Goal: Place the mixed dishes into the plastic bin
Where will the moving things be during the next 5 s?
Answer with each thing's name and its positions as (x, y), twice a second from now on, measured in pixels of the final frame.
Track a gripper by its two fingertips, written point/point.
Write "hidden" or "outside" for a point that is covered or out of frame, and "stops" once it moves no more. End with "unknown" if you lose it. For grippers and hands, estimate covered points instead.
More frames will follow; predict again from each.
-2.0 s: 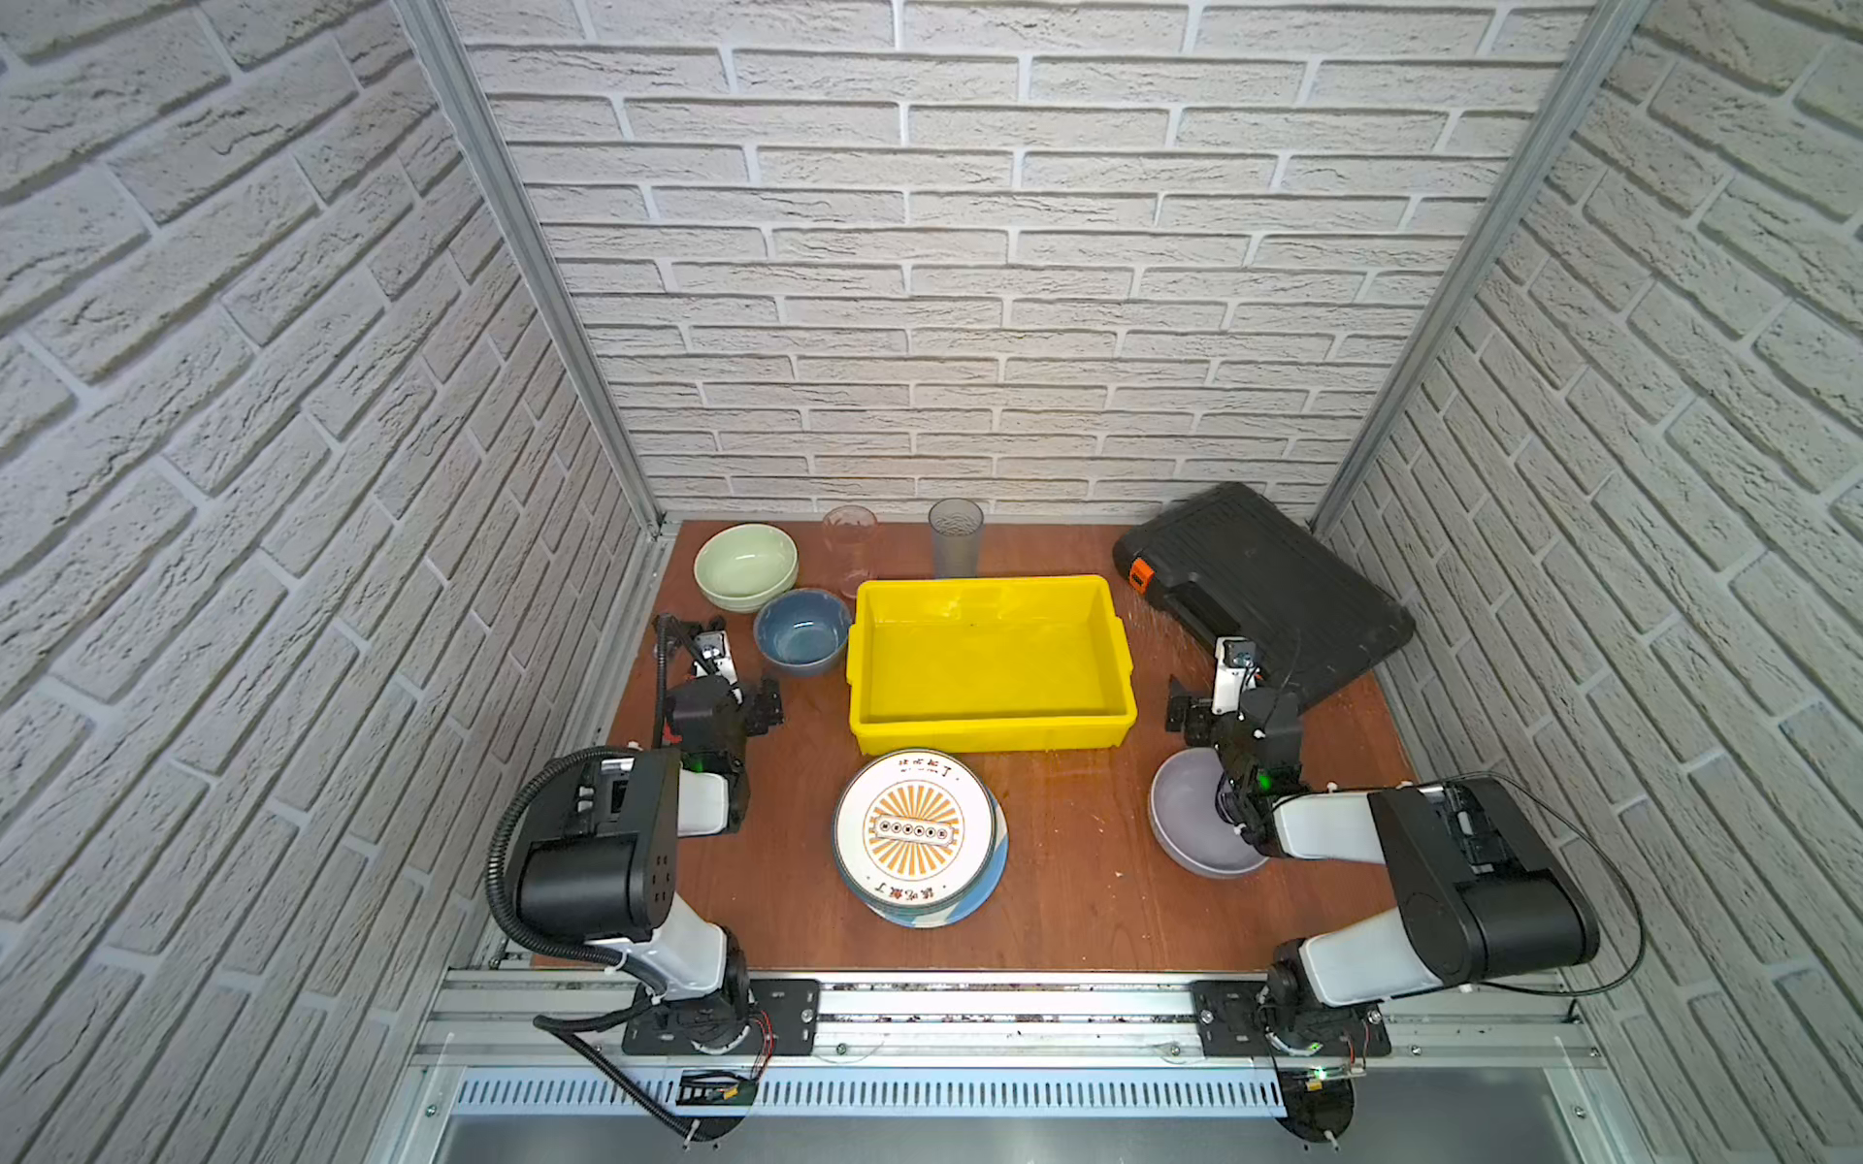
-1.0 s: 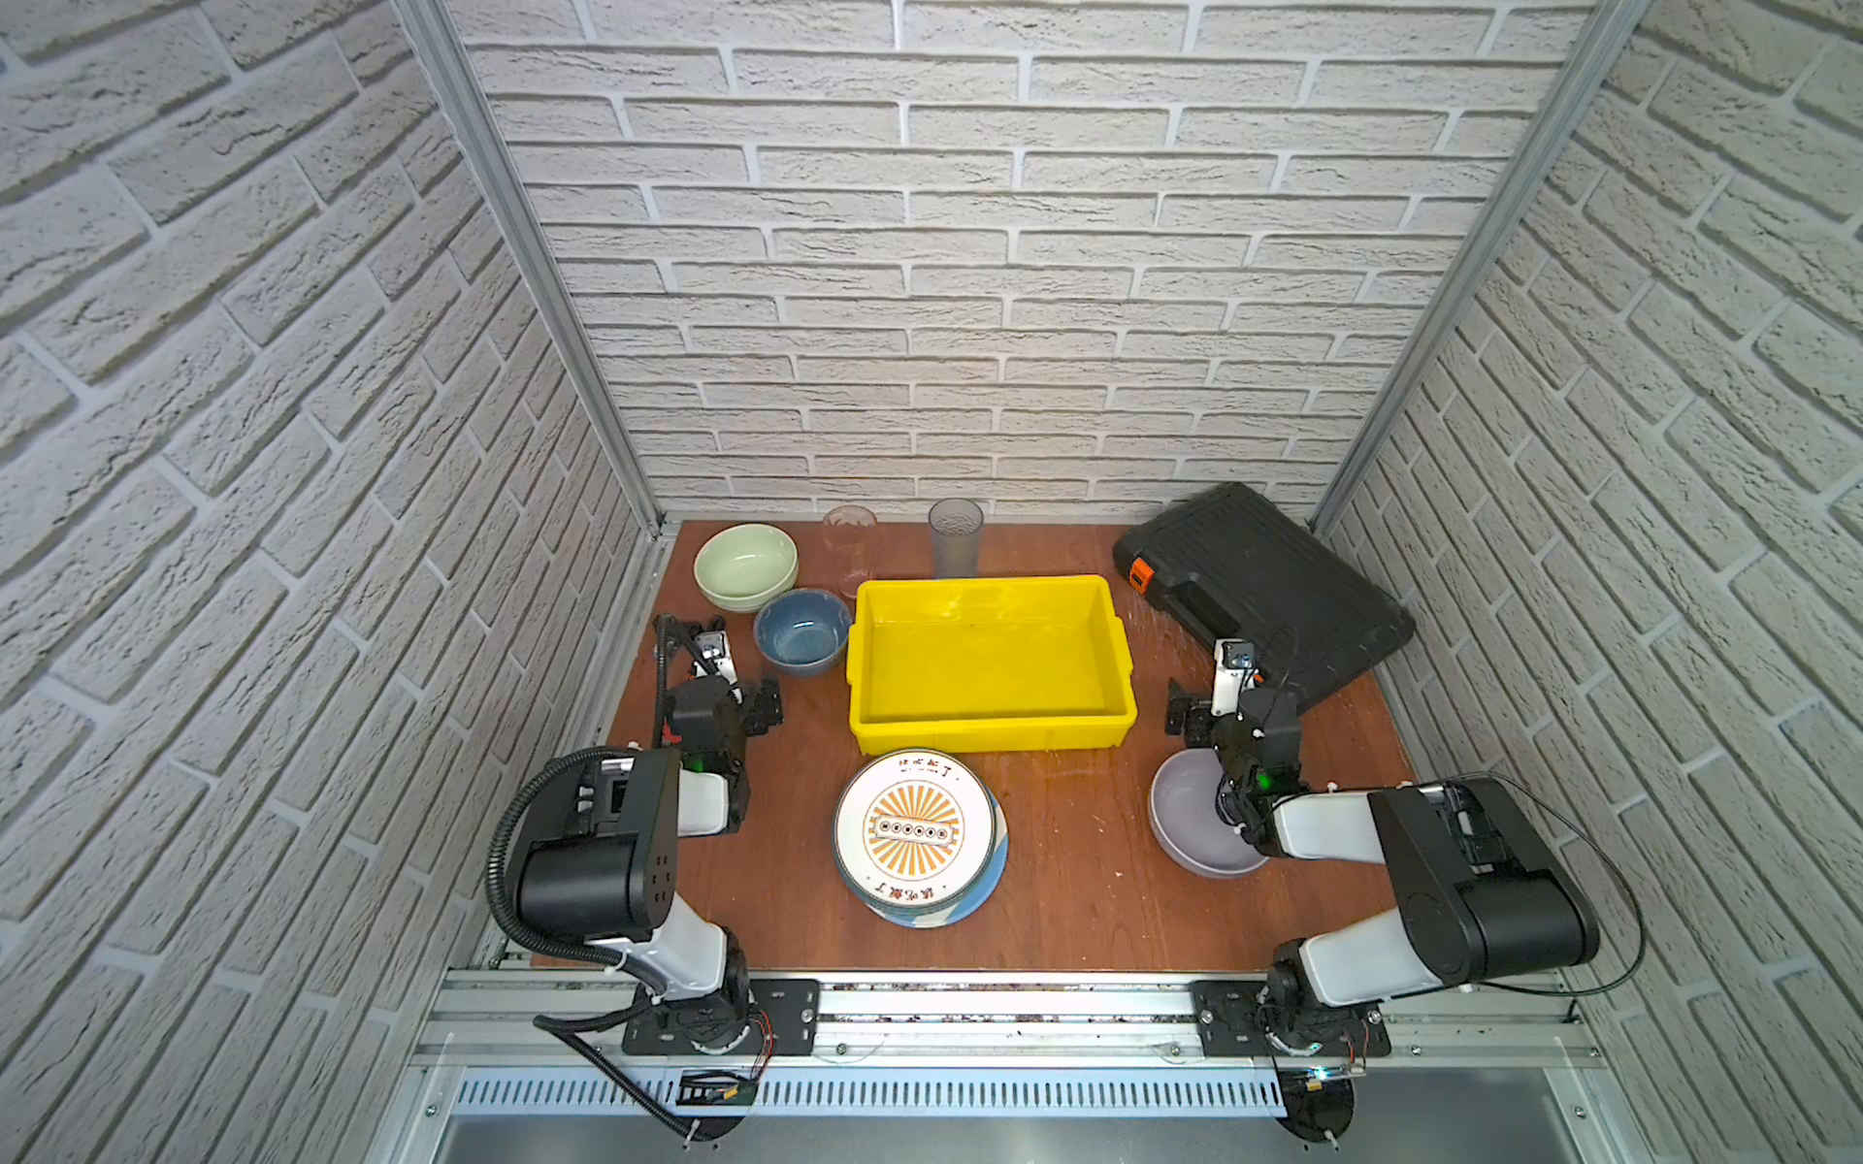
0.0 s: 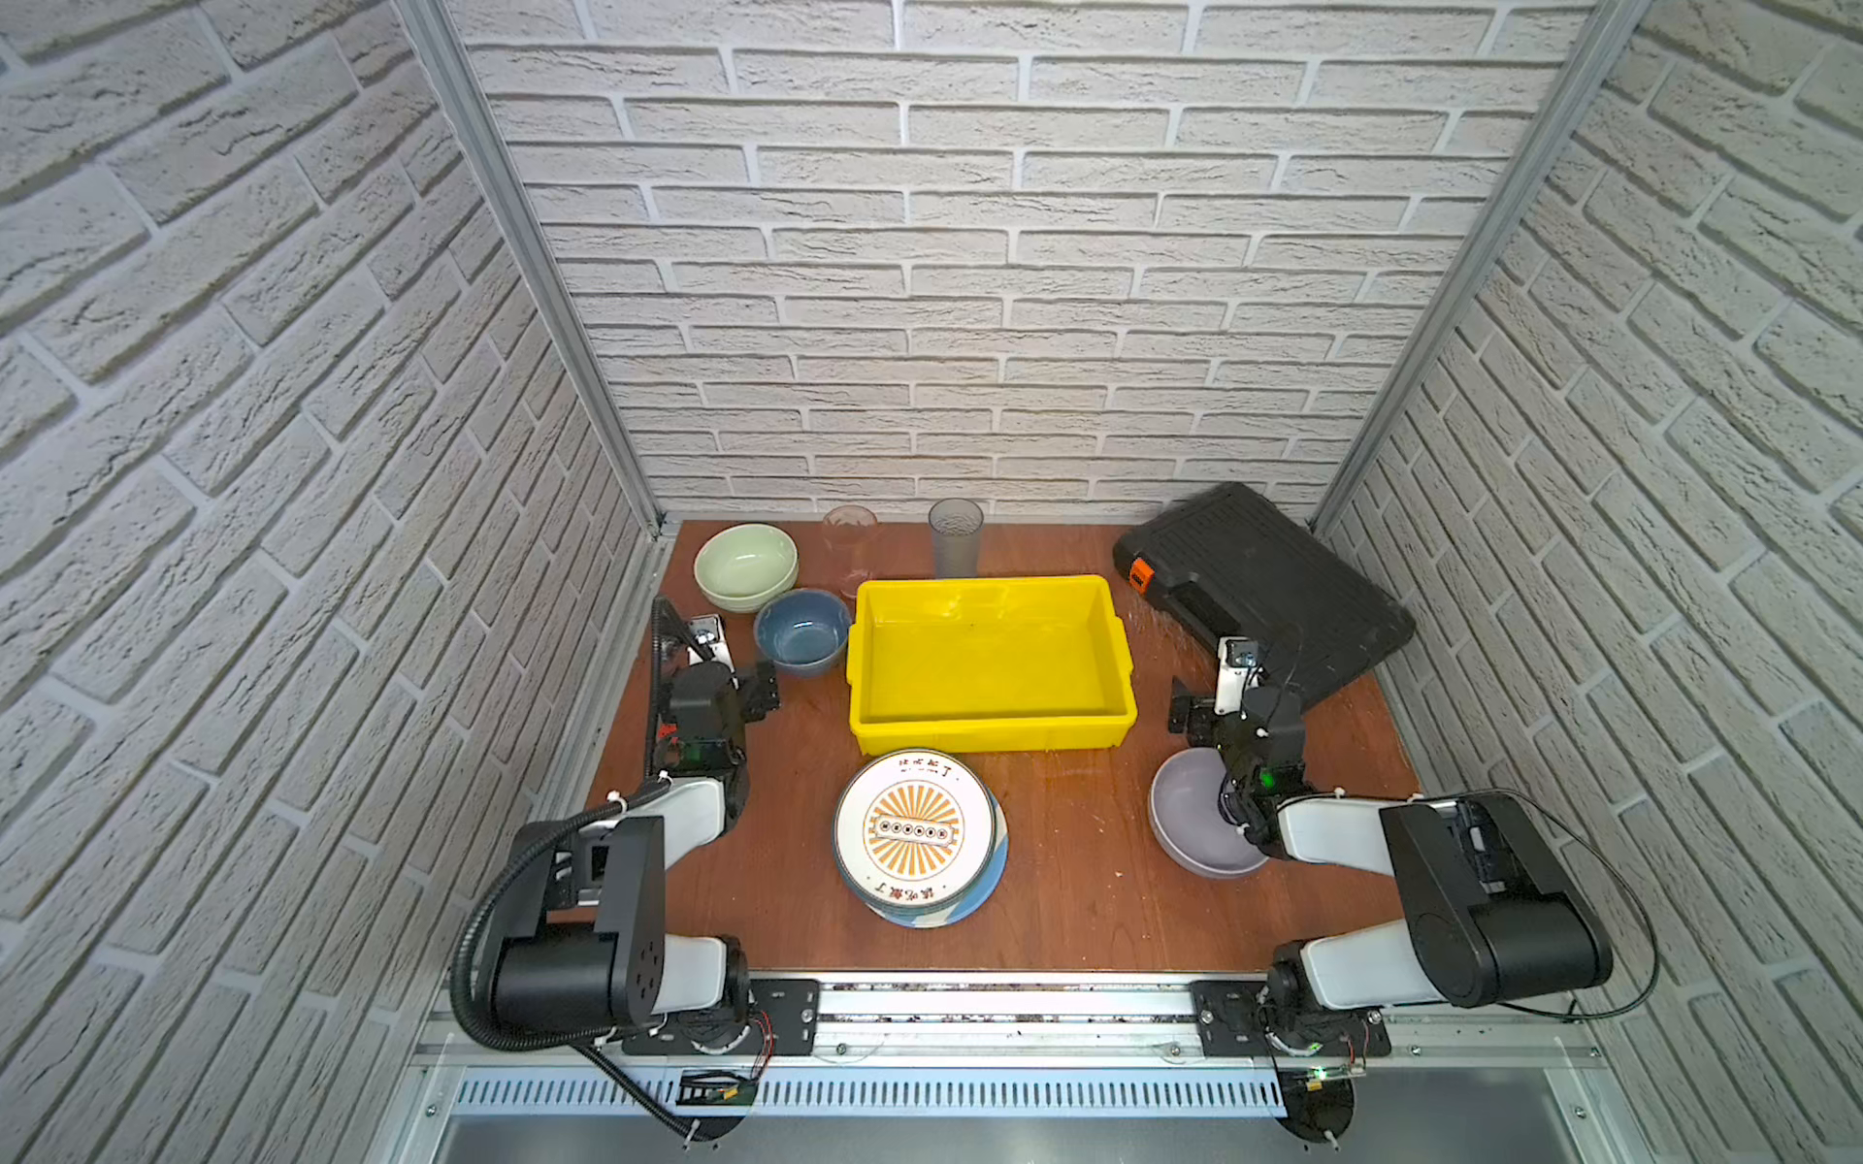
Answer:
orange sunburst plate: (914, 829) (914, 829) (914, 829) (914, 829) (914, 829) (914, 829) (924, 829) (929, 826) (934, 821) (946, 809) (958, 797)
left gripper: (763, 663)/(777, 687) (772, 631)/(786, 659) (793, 689)/(812, 730) (827, 774)/(844, 815) (838, 809)/(850, 838) (847, 818)/(853, 844) (851, 818)/(857, 844) (857, 817)/(863, 843) (860, 813)/(866, 840) (854, 804)/(859, 835) (847, 794)/(853, 829)
right gripper: (1179, 681)/(1170, 713) (1204, 653)/(1195, 688) (1195, 687)/(1198, 727) (1127, 745)/(1147, 786) (1059, 783)/(1083, 815) (998, 800)/(1016, 826) (988, 796)/(1003, 817) (980, 792)/(994, 811) (978, 792)/(989, 806) (993, 779)/(1001, 792) (1007, 765)/(1013, 777)

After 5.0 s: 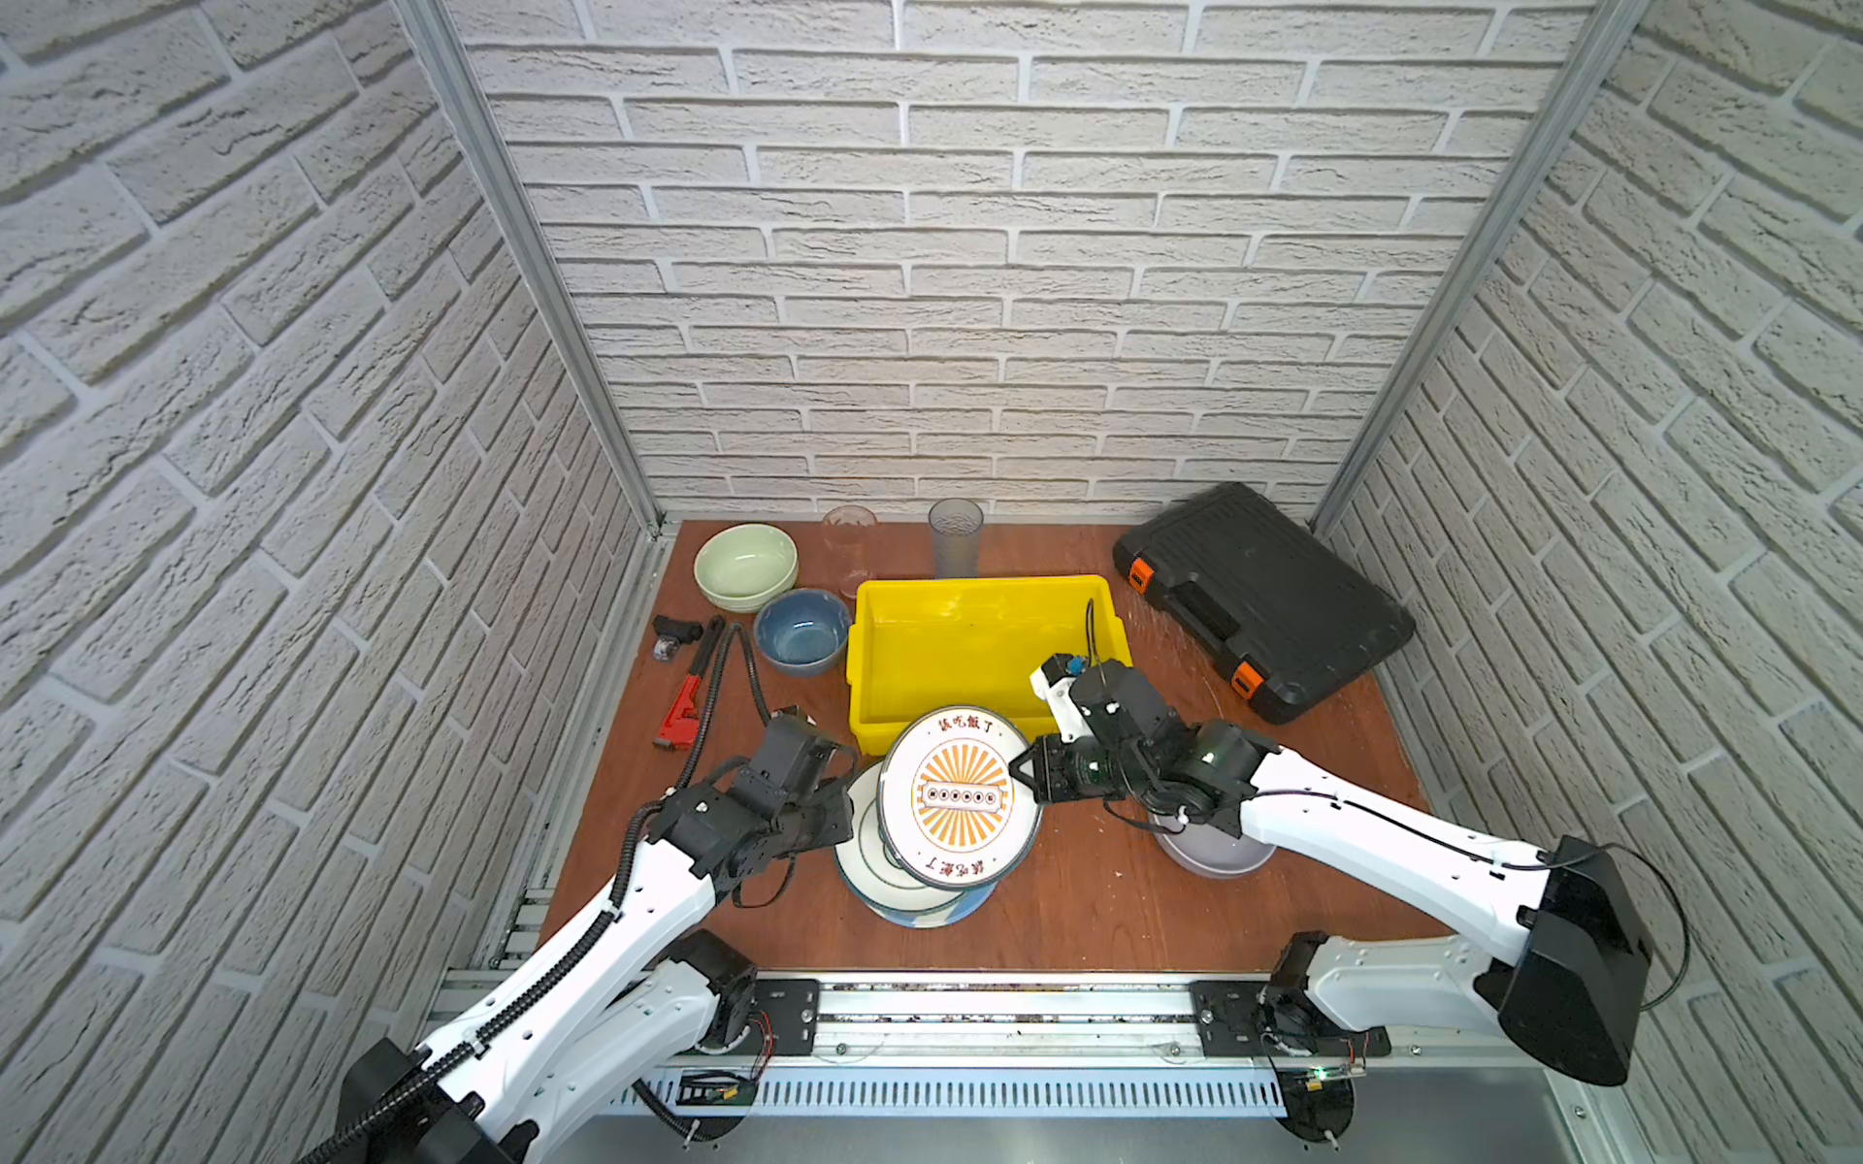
orange sunburst plate: (958, 797) (975, 719) (967, 699) (958, 679) (949, 664) stops
left gripper: (847, 794)/(853, 829) (859, 762)/(867, 797) (862, 737)/(870, 771) (865, 713)/(872, 745) (867, 693)/(873, 725) (867, 693)/(873, 725) (867, 693)/(873, 725) (866, 692)/(872, 725) (854, 690)/(863, 725) (844, 735)/(853, 772) (843, 787)/(852, 821)
right gripper: (1007, 765)/(1013, 777) (1025, 690)/(1030, 701) (1013, 672)/(1018, 684) (1002, 654)/(1006, 666) (990, 642)/(993, 653) (981, 651)/(983, 663) (978, 664)/(981, 676) (983, 662)/(986, 678) (999, 633)/(1002, 660) (1010, 696)/(1023, 725) (1020, 789)/(1036, 818)

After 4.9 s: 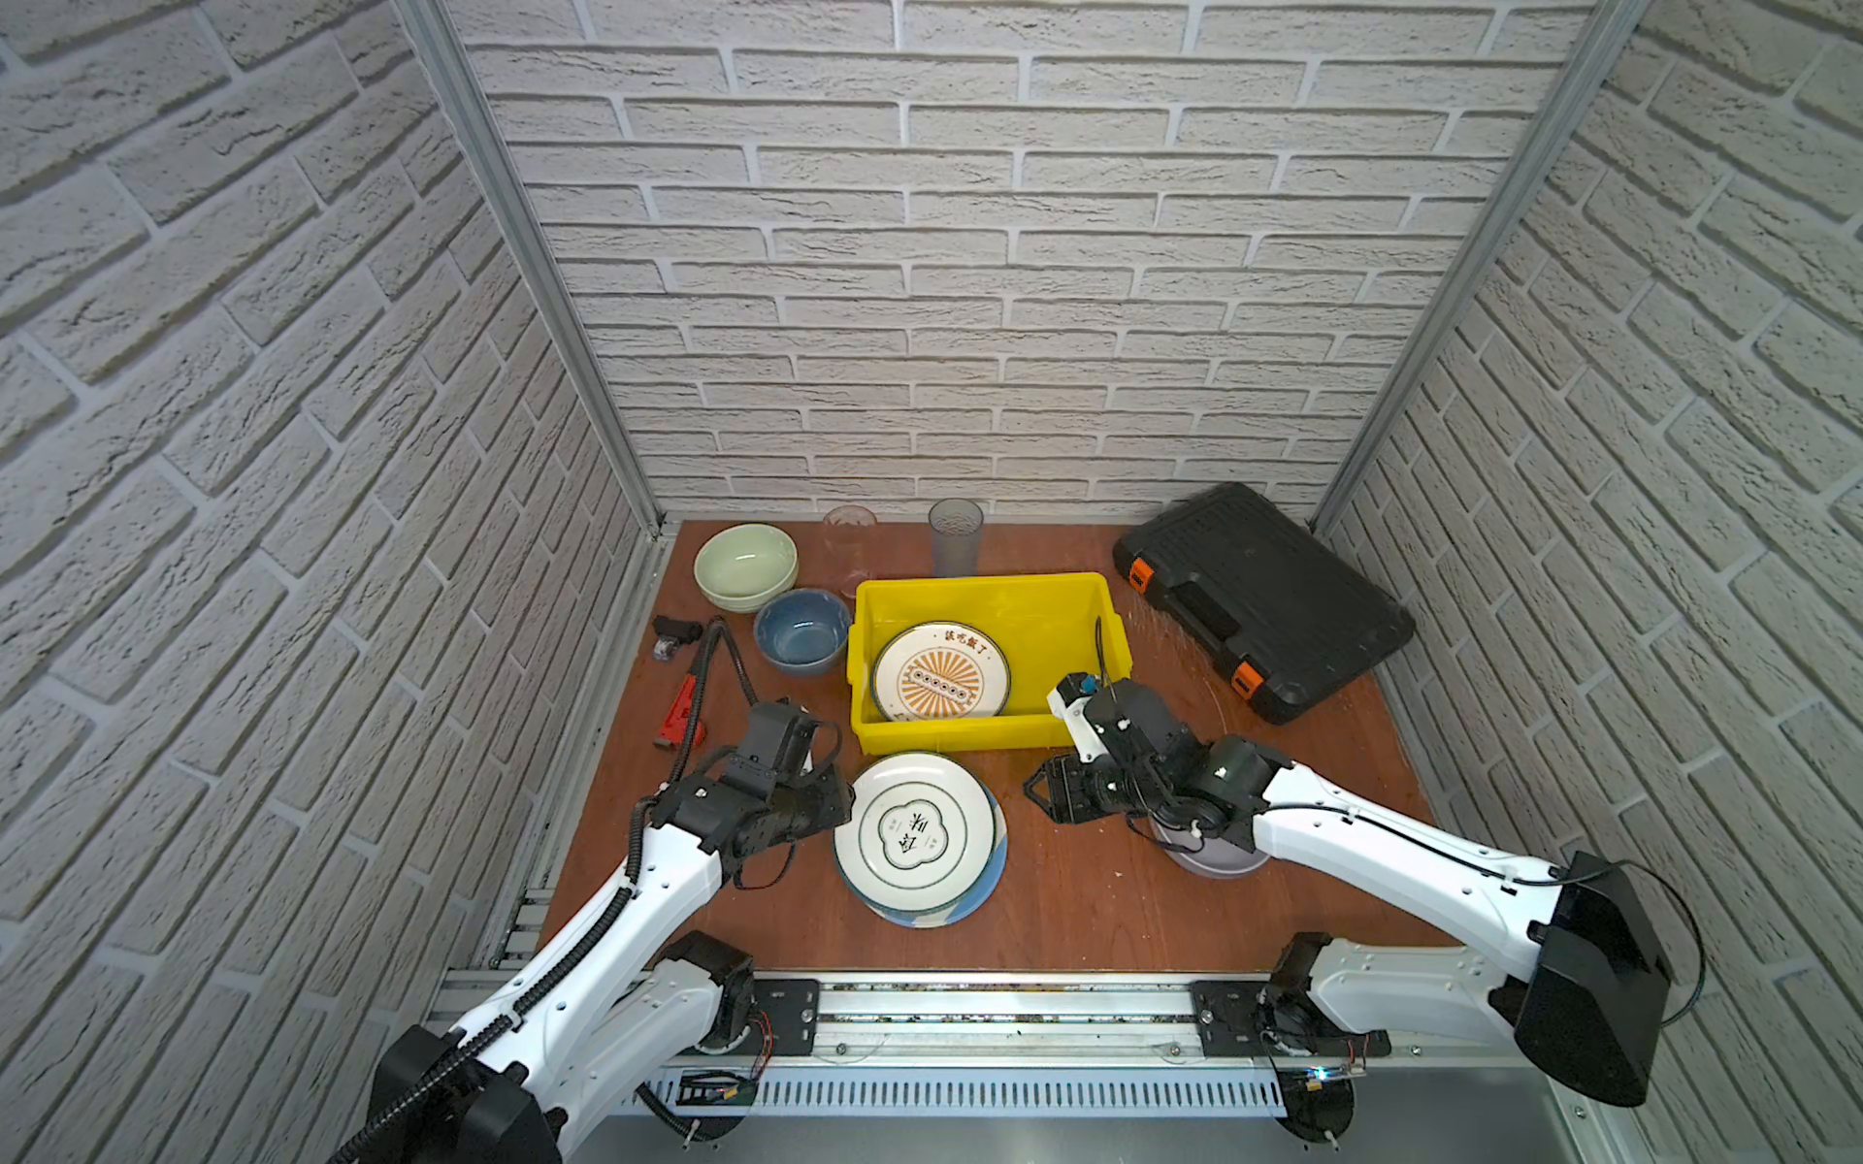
white plate with black characters: (914, 832) (914, 832) (914, 832) (919, 830) (922, 827) (923, 825) (928, 821) (934, 822) (940, 823) (969, 777) (998, 726)
left gripper: (844, 780)/(853, 815) (841, 807)/(850, 839) (844, 814)/(850, 844) (847, 815)/(852, 842) (849, 811)/(855, 839) (850, 807)/(856, 836) (852, 806)/(858, 836) (848, 808)/(855, 838) (844, 809)/(853, 841) (846, 757)/(854, 791) (848, 703)/(857, 741)
right gripper: (1025, 786)/(1042, 815) (1006, 799)/(1020, 826) (988, 806)/(1000, 829) (982, 806)/(994, 825) (987, 806)/(995, 822) (988, 804)/(994, 817) (984, 800)/(990, 812) (986, 800)/(991, 812) (987, 800)/(993, 812) (1017, 755)/(1023, 768) (1048, 706)/(1054, 720)

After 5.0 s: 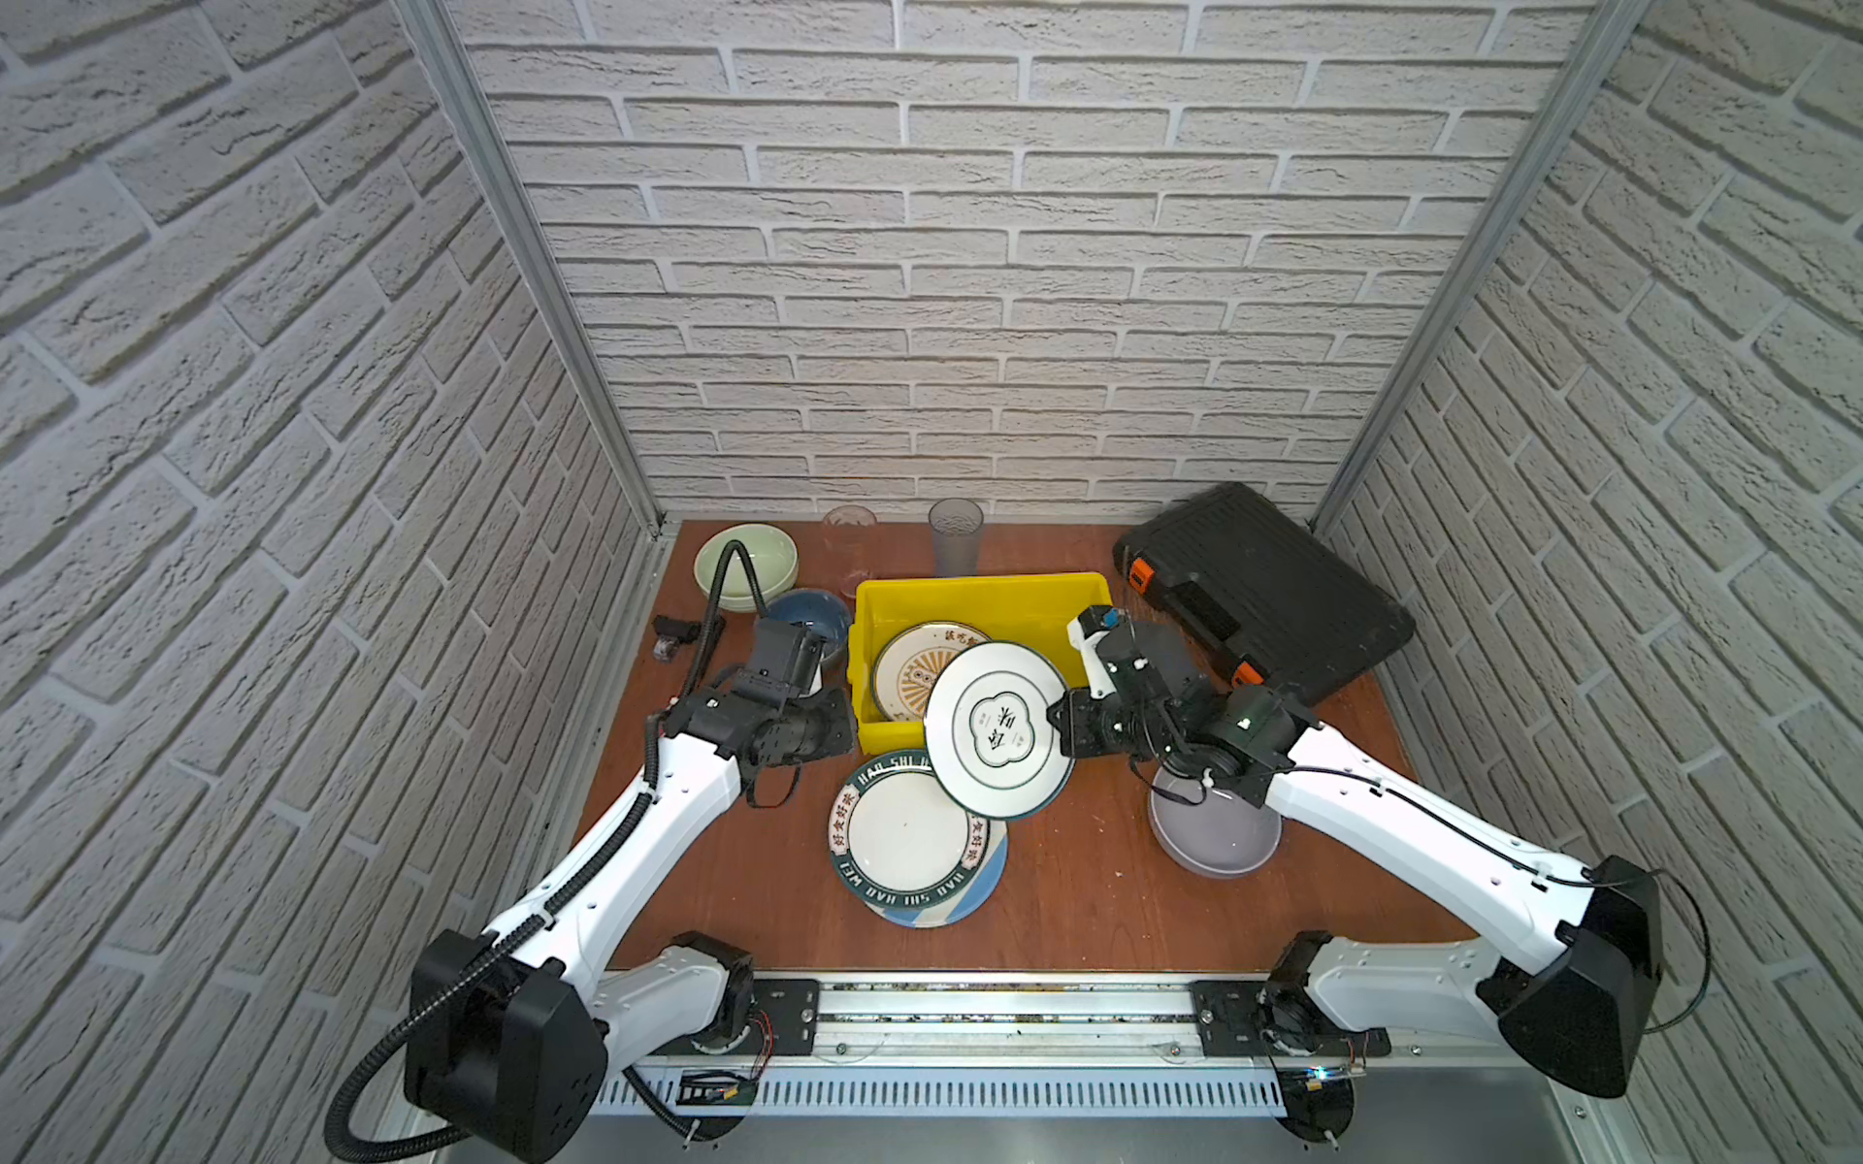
white plate with black characters: (998, 730) (998, 661) (974, 645) (962, 659) (953, 667) (947, 672) stops
right gripper: (1048, 710)/(1054, 725) (1045, 643)/(1051, 655) (1020, 627)/(1026, 639) (1004, 641)/(1010, 653) (993, 652)/(998, 664) (985, 662)/(988, 674) (980, 660)/(981, 677) (972, 656)/(972, 680) (969, 658)/(967, 684) (970, 657)/(968, 683) (986, 655)/(992, 684)

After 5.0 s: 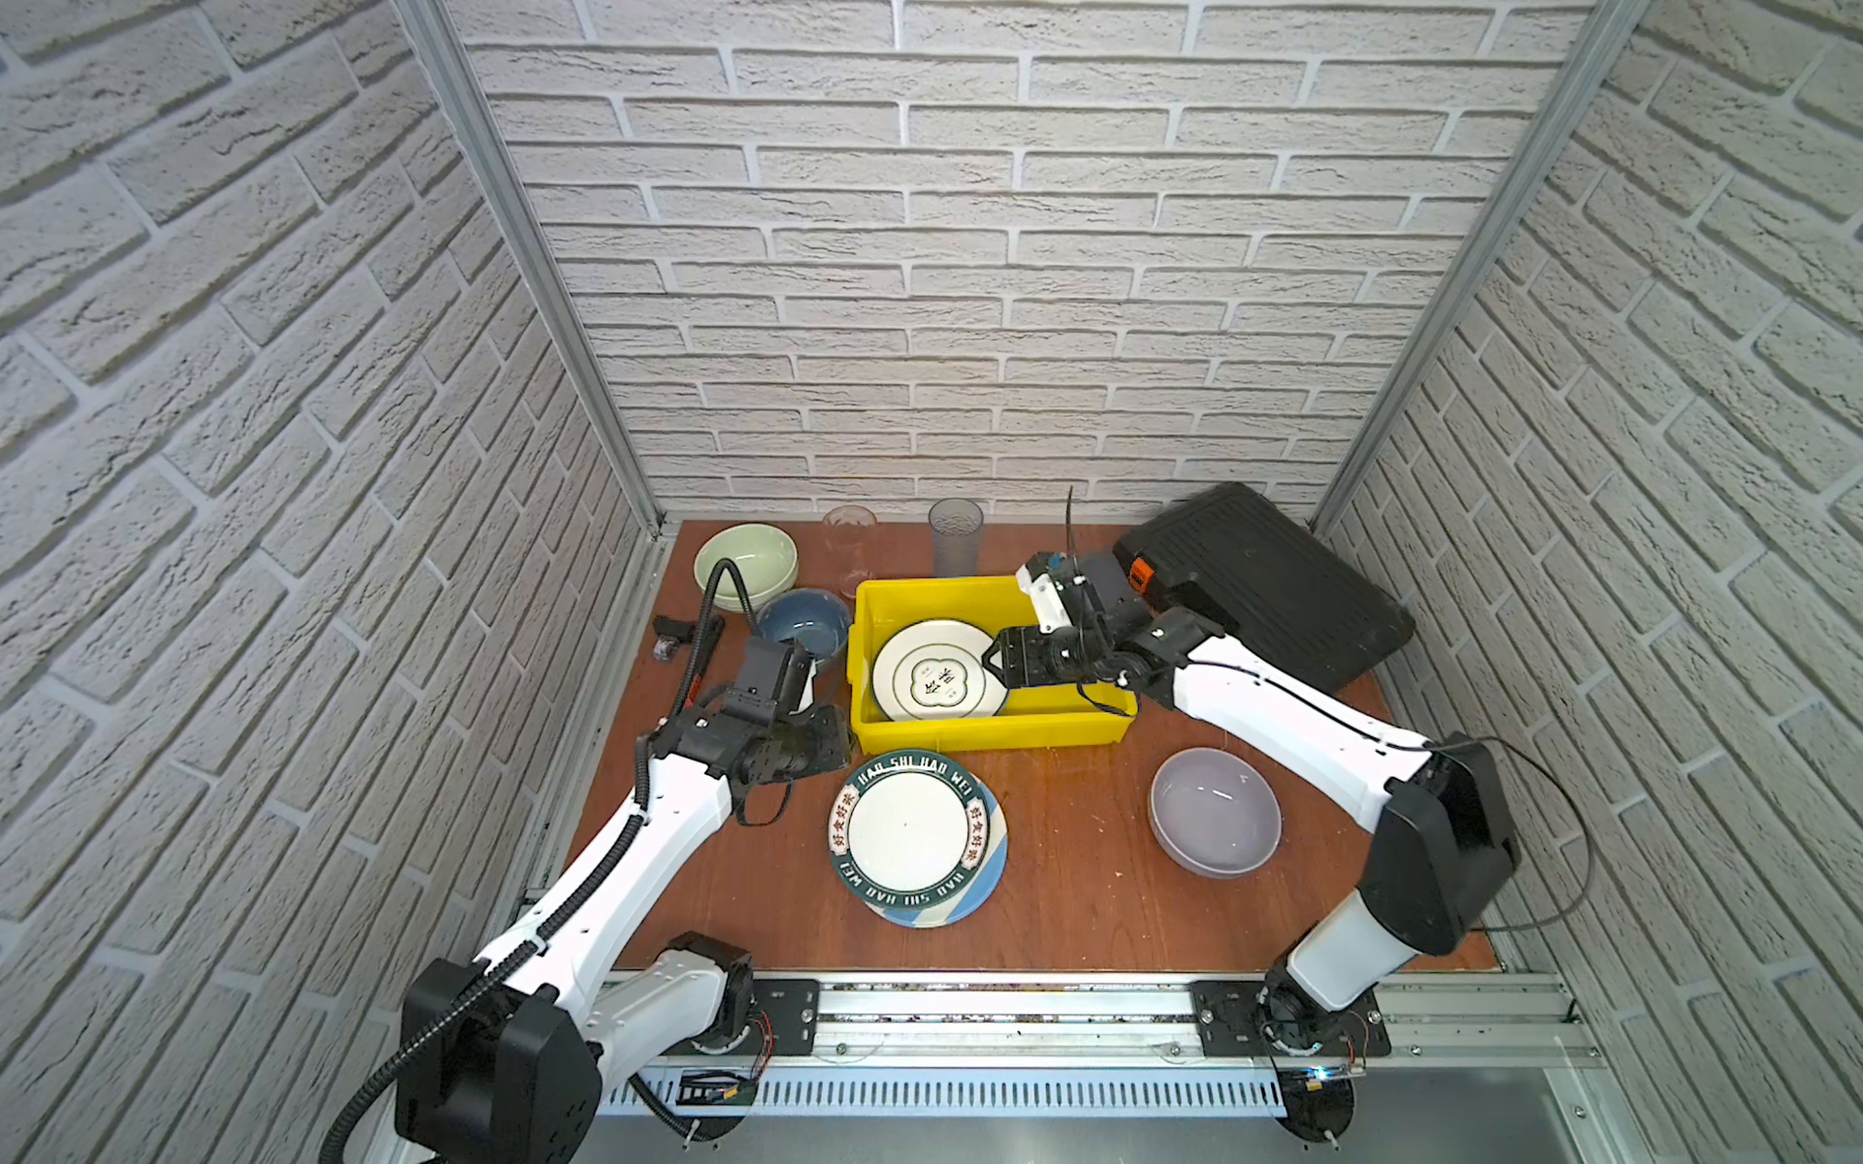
plate with dark green lettered rim: (908, 829) (908, 829) (908, 829) (906, 830) (898, 832) (903, 832) (905, 832) (910, 829) (917, 823) (924, 817) (950, 813)
left gripper: (838, 719)/(847, 757) (834, 774)/(843, 812) (838, 796)/(847, 832) (841, 805)/(849, 839) (830, 813)/(835, 842) (830, 815)/(835, 844) (835, 813)/(841, 842) (842, 811)/(848, 840) (847, 809)/(852, 838) (842, 799)/(850, 829) (841, 781)/(850, 815)
right gripper: (984, 649)/(990, 678) (1012, 739)/(1029, 772) (998, 781)/(1015, 813) (973, 801)/(987, 830) (963, 806)/(973, 832) (957, 808)/(966, 831) (953, 811)/(962, 828) (952, 812)/(959, 825) (952, 811)/(958, 823) (962, 801)/(968, 812) (989, 790)/(995, 802)

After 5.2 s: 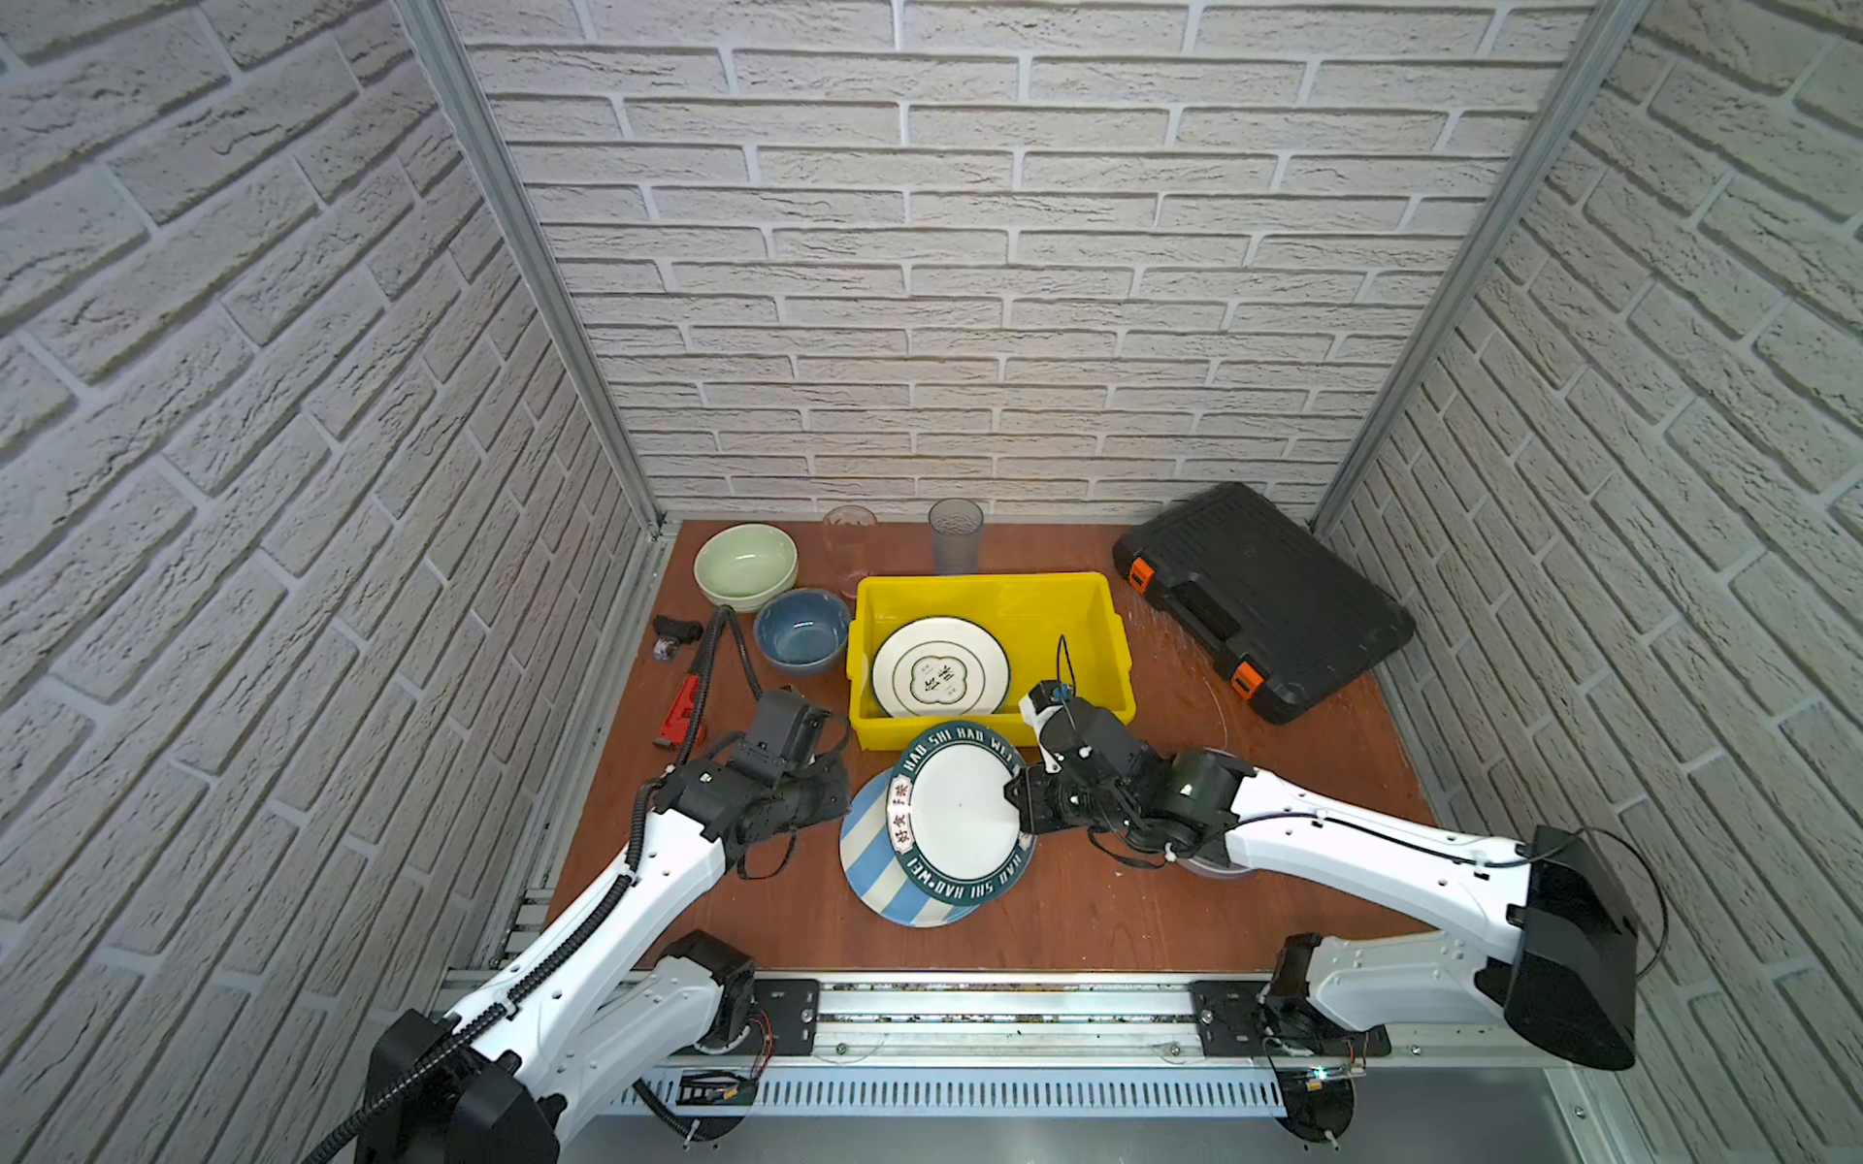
plate with dark green lettered rim: (964, 812) (1004, 715) (1020, 641) (980, 643) (958, 655) (947, 662) stops
right gripper: (1004, 786)/(1010, 797) (1050, 698)/(1056, 709) (1060, 626)/(1066, 638) (1021, 628)/(1027, 640) (999, 638)/(1005, 650) (986, 646)/(992, 658) (981, 649)/(985, 665) (981, 649)/(982, 671) (984, 643)/(983, 670) (1000, 666)/(1008, 695) (1010, 710)/(1028, 739)

